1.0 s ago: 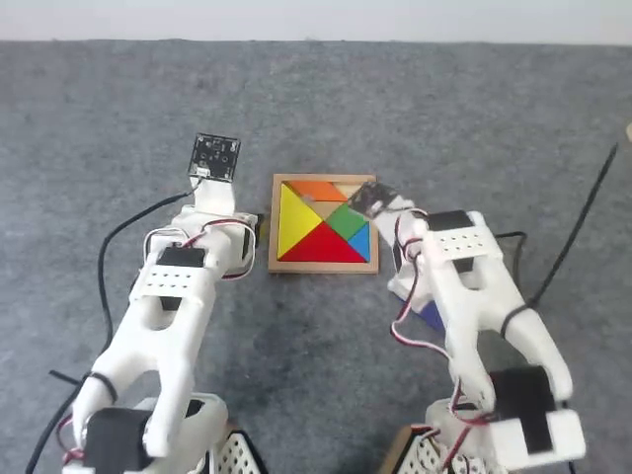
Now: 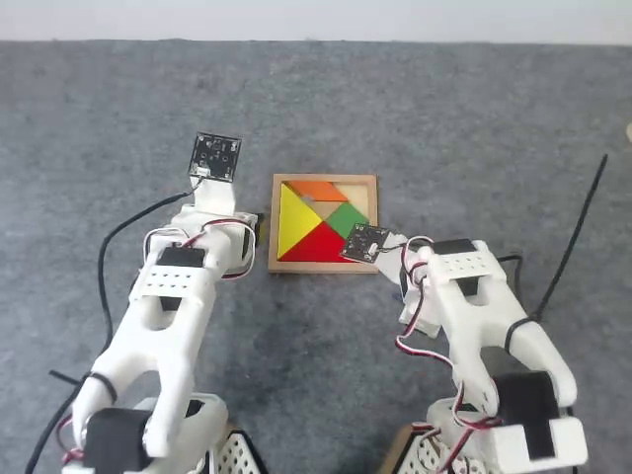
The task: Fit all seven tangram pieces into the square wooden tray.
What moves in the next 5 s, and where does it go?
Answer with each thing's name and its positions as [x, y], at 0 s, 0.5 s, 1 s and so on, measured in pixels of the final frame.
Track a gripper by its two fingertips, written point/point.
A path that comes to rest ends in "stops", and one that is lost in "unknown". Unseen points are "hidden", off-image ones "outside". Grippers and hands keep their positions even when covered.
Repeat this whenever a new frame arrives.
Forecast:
purple triangle tangram piece: [426, 306] [423, 305] [411, 240] [377, 188] [356, 188] [354, 194] [354, 195] [354, 195] hidden hidden hidden
left gripper: [240, 235]/[259, 233] [240, 235]/[259, 233] [240, 235]/[259, 233] [240, 235]/[259, 233] [240, 235]/[259, 233] [240, 235]/[259, 233] [240, 235]/[259, 233] [240, 235]/[259, 233] [240, 235]/[259, 233] [240, 235]/[259, 233] [215, 244]/[235, 241]
right gripper: [417, 313]/[436, 295] [415, 312]/[433, 296] [403, 247]/[420, 231] [369, 195]/[385, 180] [349, 195]/[365, 180] [348, 200]/[363, 185] [347, 201]/[364, 185] [347, 201]/[365, 185] [337, 205]/[356, 189] [328, 198]/[347, 184] [346, 191]/[367, 180]

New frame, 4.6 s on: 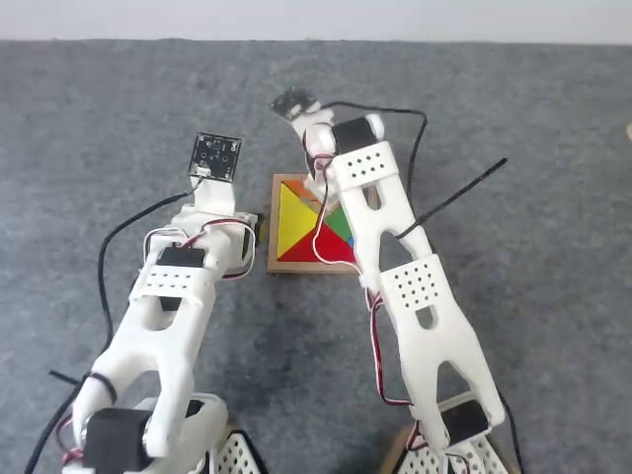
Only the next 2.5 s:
left gripper: [240, 235]/[259, 233] [209, 246]/[230, 242] [178, 257]/[200, 252] [172, 260]/[195, 255] stops
right gripper: [326, 197]/[346, 183] [351, 190]/[372, 179] [375, 184]/[399, 176] [396, 215]/[418, 207] [415, 254]/[435, 247] [431, 286]/[449, 279]

